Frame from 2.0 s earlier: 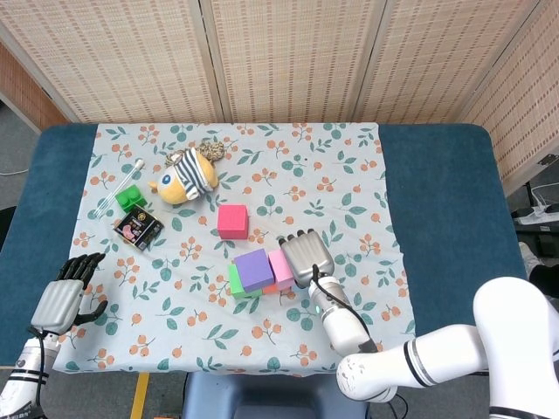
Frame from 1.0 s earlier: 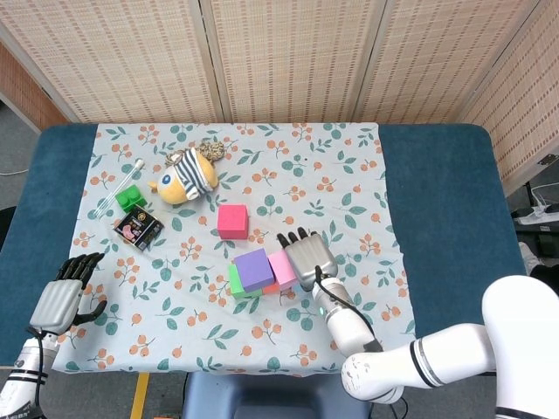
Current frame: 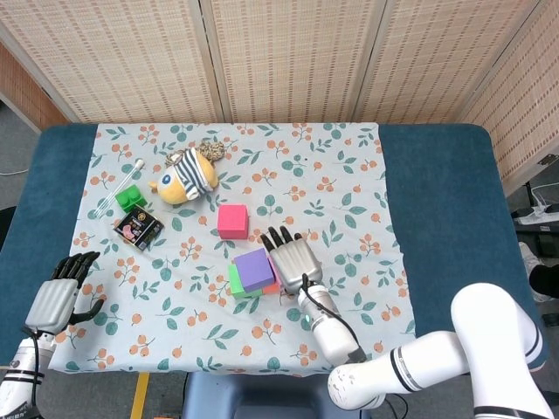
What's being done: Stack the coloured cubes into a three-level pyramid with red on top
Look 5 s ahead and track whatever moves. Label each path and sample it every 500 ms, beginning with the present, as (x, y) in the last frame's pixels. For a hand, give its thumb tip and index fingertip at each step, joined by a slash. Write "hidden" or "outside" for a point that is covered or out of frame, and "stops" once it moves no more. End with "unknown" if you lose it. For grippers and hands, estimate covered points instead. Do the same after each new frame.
right robot hand: (285, 289)/(262, 235) (283, 287)/(258, 232) (285, 286)/(264, 231) (287, 284)/(270, 234) (285, 283)/(273, 241) (283, 283)/(270, 240) (282, 283)/(264, 230) (284, 284)/(264, 230) (296, 281)/(275, 224) (308, 284)/(292, 233) (318, 292)/(309, 254)

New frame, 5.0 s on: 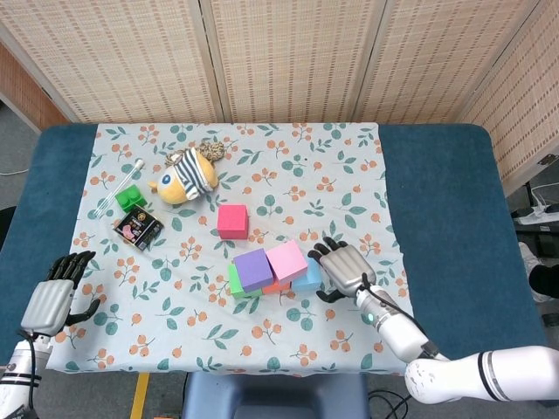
left robot hand: (99, 300)/(95, 252) (98, 300)/(93, 252) (97, 299)/(93, 252) (96, 299)/(93, 252) (103, 294)/(101, 246) (134, 271)/(141, 222) (190, 255)/(203, 208) (234, 244)/(250, 202) (238, 238)/(252, 198) (232, 234)/(244, 196) (226, 231)/(238, 197)
right robot hand: (318, 292)/(309, 254) (312, 301)/(305, 263) (311, 305)/(303, 266) (313, 306)/(305, 267) (334, 303)/(323, 261) (390, 310)/(382, 260) (414, 322)/(414, 271) (411, 321)/(411, 270) (414, 317)/(413, 264) (413, 318)/(412, 267) (411, 321)/(409, 269)

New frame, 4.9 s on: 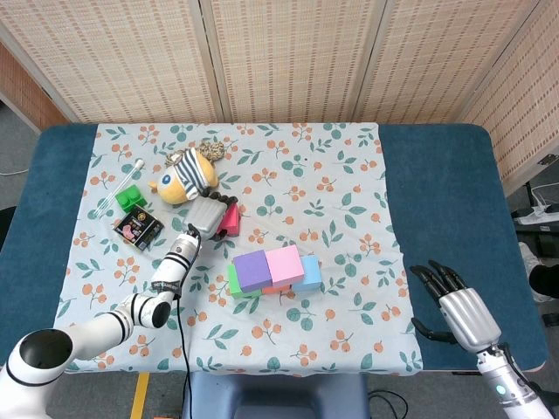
red cube: (224, 218) (230, 211) (231, 221) (259, 245) (266, 250) (266, 257) stops
left robot hand: (225, 232)/(237, 199) (228, 226)/(243, 191) (228, 239)/(245, 197) (255, 263)/(276, 222) (264, 266)/(282, 225) (264, 273)/(283, 235) (265, 278)/(285, 236) (265, 278)/(288, 232) (264, 277)/(290, 231) (266, 278)/(293, 233) (238, 265)/(261, 216)
right robot hand: (412, 319)/(411, 268) (408, 326)/(404, 273) (408, 331)/(403, 278) (409, 323)/(407, 269) (425, 304)/(435, 245) (426, 307)/(436, 247) stops

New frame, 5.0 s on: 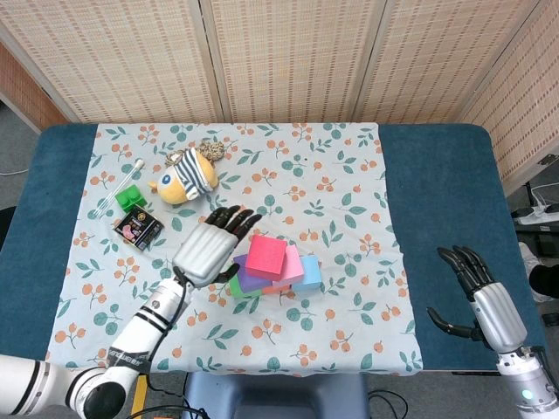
left robot hand: (238, 265)/(261, 216) (122, 279)/(128, 230) (101, 291)/(102, 244) (93, 295)/(91, 248) (96, 296)/(94, 250) stops
right robot hand: (428, 308)/(438, 249) (384, 292)/(383, 233) (333, 270)/(329, 211) (285, 273)/(284, 214) (267, 275)/(269, 220) (267, 273)/(270, 225) (265, 271)/(269, 232) (266, 270)/(267, 230) (273, 270)/(268, 231) (276, 274)/(270, 235) (276, 275)/(268, 234)

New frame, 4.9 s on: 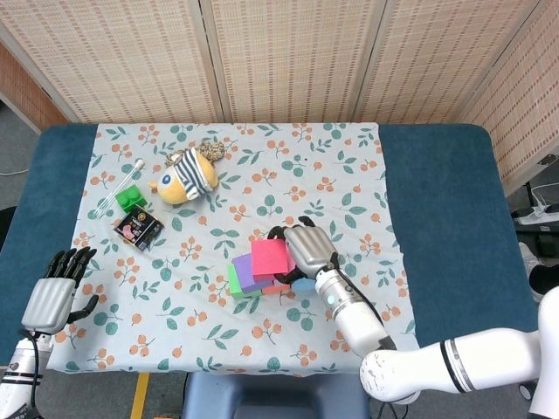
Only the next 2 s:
right robot hand: (275, 275)/(268, 237) (277, 274)/(268, 226) (279, 272)/(269, 221) (283, 276)/(271, 225) (290, 279)/(275, 222)

